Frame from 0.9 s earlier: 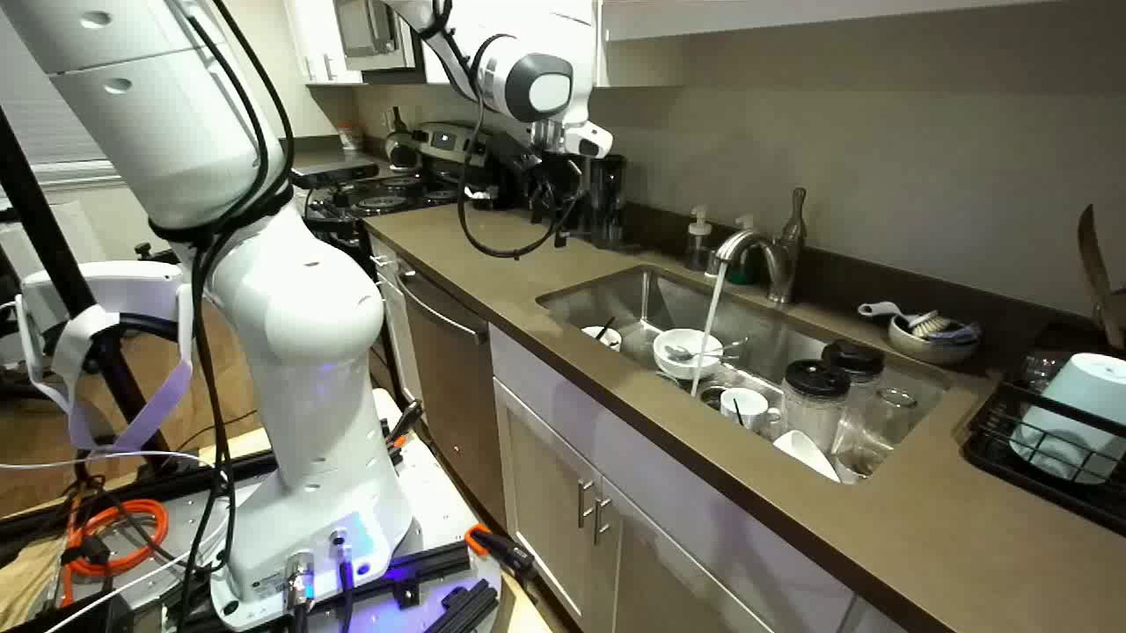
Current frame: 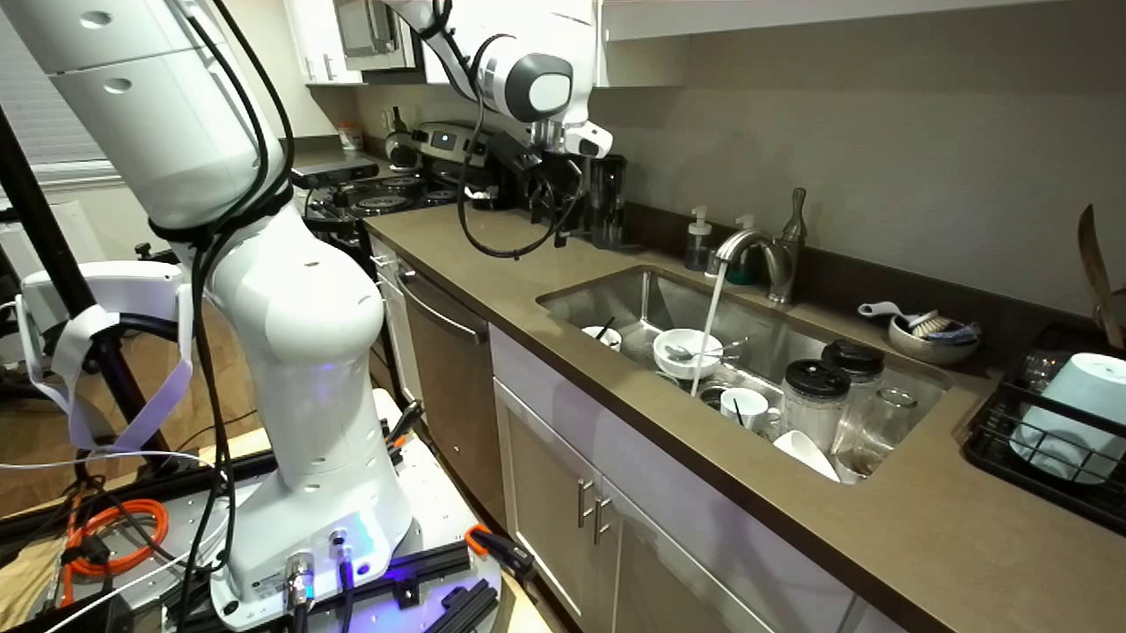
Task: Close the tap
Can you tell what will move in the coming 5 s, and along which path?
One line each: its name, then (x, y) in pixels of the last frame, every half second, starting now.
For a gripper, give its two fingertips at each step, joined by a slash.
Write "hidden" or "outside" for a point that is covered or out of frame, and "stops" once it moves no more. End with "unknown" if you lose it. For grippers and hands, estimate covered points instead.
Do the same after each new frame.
gripper: (558, 245)/(537, 224) (558, 245)/(537, 224) (594, 239)/(571, 219) (640, 233)/(610, 219) (648, 219)/(621, 201) (693, 192)/(664, 174) (702, 176)/(679, 164) (706, 175)/(697, 170) (714, 170)/(714, 170) (752, 165)/(751, 165) (778, 170)/(778, 170)

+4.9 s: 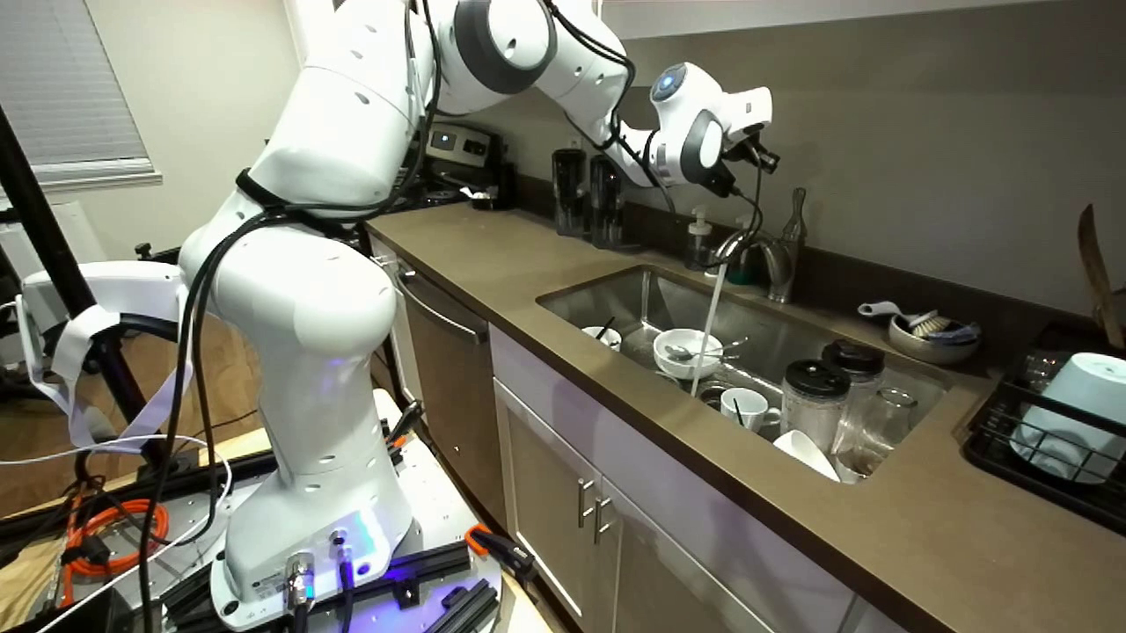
gripper: (772, 169)/(772, 169) (795, 167)/(795, 166) (808, 175)/(808, 175) (809, 187)/(809, 186) (813, 189)/(812, 189) (812, 189)/(812, 189) (810, 190)/(809, 190) (793, 198)/(792, 198) (786, 197)/(786, 197) (762, 195)/(761, 194) (719, 203)/(719, 202)

